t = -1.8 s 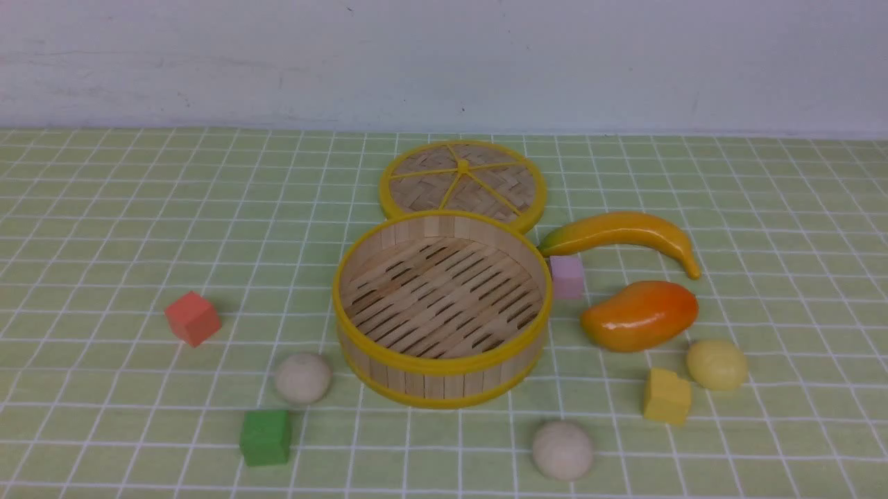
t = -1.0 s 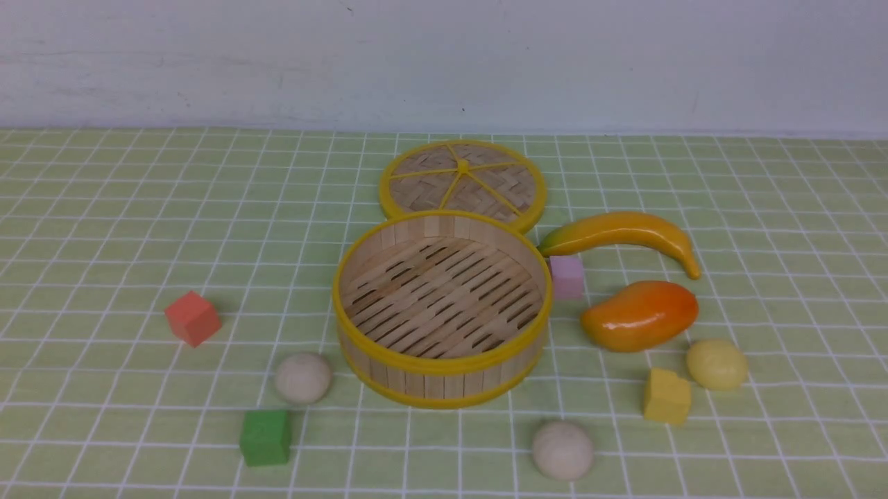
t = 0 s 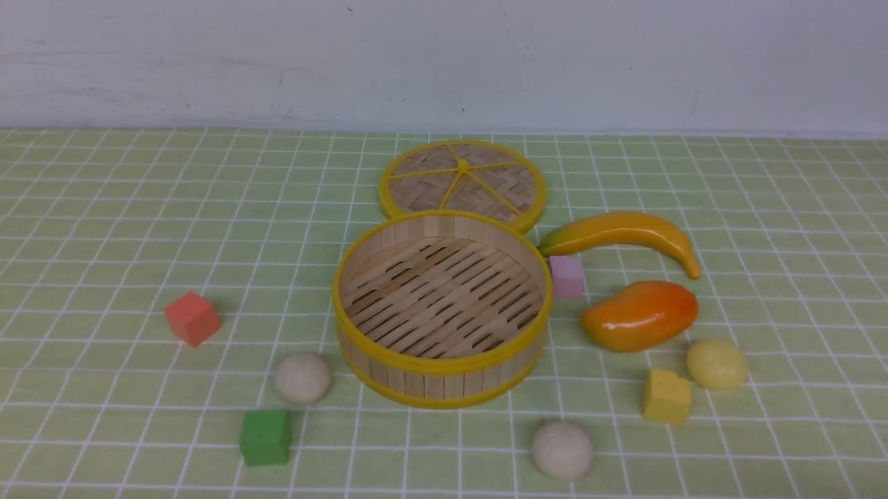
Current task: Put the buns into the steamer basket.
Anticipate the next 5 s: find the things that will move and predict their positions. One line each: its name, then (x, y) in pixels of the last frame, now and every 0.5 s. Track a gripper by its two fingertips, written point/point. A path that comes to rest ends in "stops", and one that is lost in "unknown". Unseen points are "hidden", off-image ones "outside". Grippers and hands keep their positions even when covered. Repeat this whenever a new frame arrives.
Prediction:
yellow bun: (716, 363) (716, 363) (716, 363) (716, 363) (716, 363) (716, 363) (716, 363) (716, 366) (724, 364) (723, 299) (635, 252)
robot's right gripper: outside outside outside (853, 311)/(887, 323) (724, 314)/(753, 315) (715, 325)/(749, 323) (700, 341)/(732, 338) (702, 355)/(727, 351) (716, 356)/(718, 356) (746, 276)/(749, 276) (644, 227)/(646, 227)

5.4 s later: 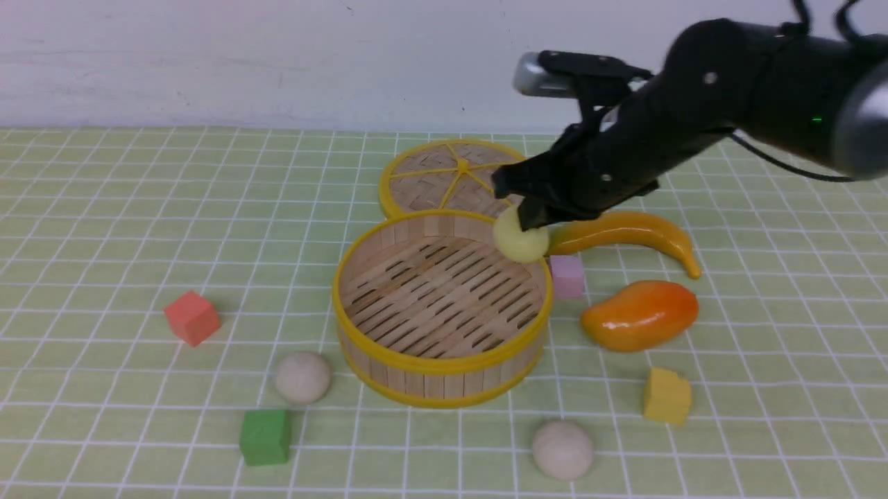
yellow bun: (520, 234) (499, 265) (485, 283) (483, 283) (483, 283) (483, 283) (483, 283) (483, 283) hidden hidden (483, 283)
white bun: (562, 449) (562, 449) (562, 449) (562, 449) (562, 449) (564, 451) (559, 430) (515, 329) (461, 321) stops
robot's right gripper: (524, 218)/(527, 218) (481, 270)/(491, 269) (518, 238)/(557, 230) (573, 302)/(617, 294) (548, 429)/(576, 408) (549, 446)/(571, 430) (566, 430)/(568, 429) (505, 283)/(507, 282) (458, 324)/(463, 321) (455, 285)/(491, 270) (601, 197)/(617, 191)

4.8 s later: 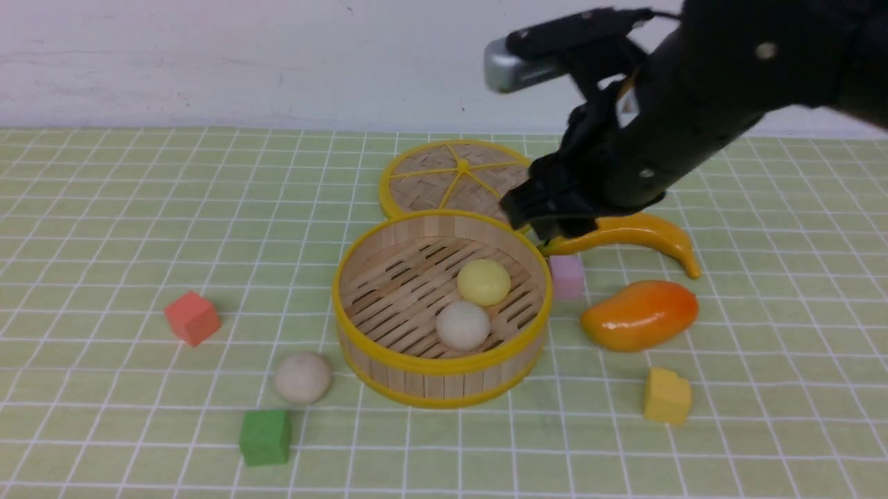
robot's right gripper: (532, 229)/(570, 212) (661, 292)/(661, 292) (699, 378)/(699, 378) (685, 249)/(686, 249) outside outside outside stops

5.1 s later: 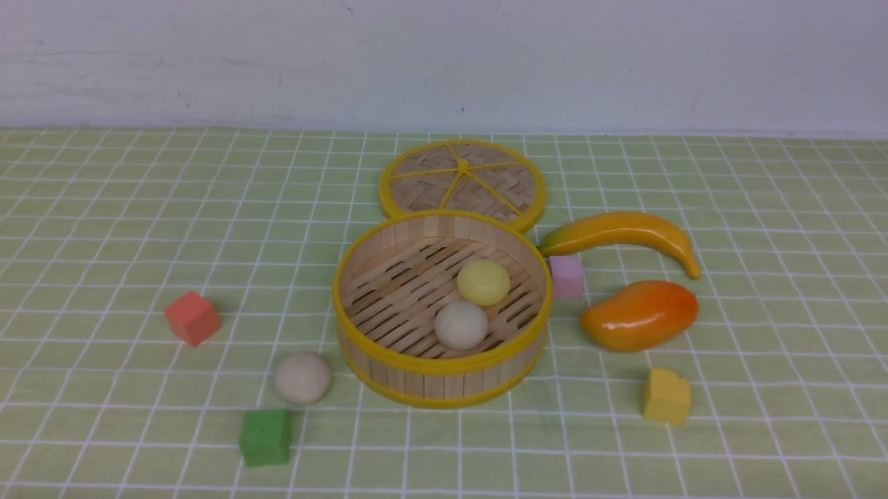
white bun: (302, 377) (302, 377) (302, 377) (302, 377) (302, 377) (302, 377) (304, 377) (305, 375) (301, 365) (367, 248) (394, 284)
robot's left gripper: outside outside/(1, 447) outside (52, 361)/(88, 350) (147, 324)/(177, 310) (264, 351)/(295, 352) (292, 373)/(319, 373) (302, 372)/(323, 372) (304, 361)/(304, 361) (361, 232)/(361, 232) (396, 279)/(399, 279)

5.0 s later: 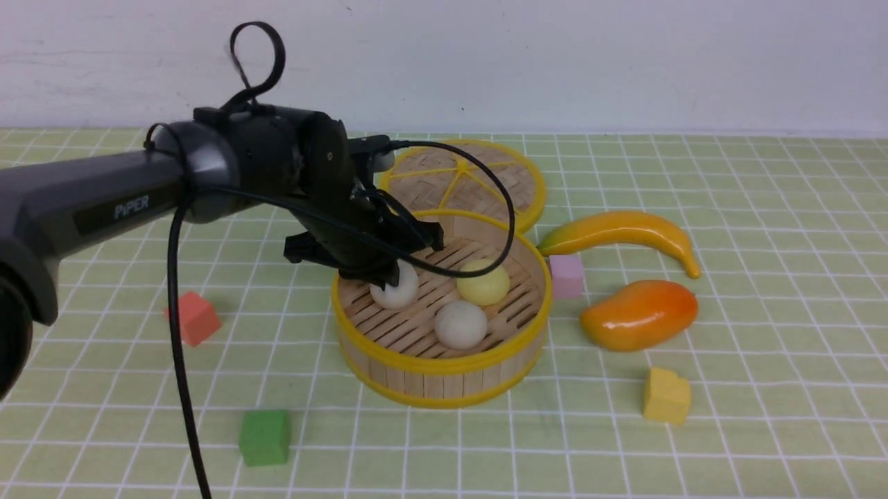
robot's left gripper: (396, 279)/(399, 279) (356, 255)/(407, 251) (78, 33)/(118, 26) outside outside outside outside outside outside stops

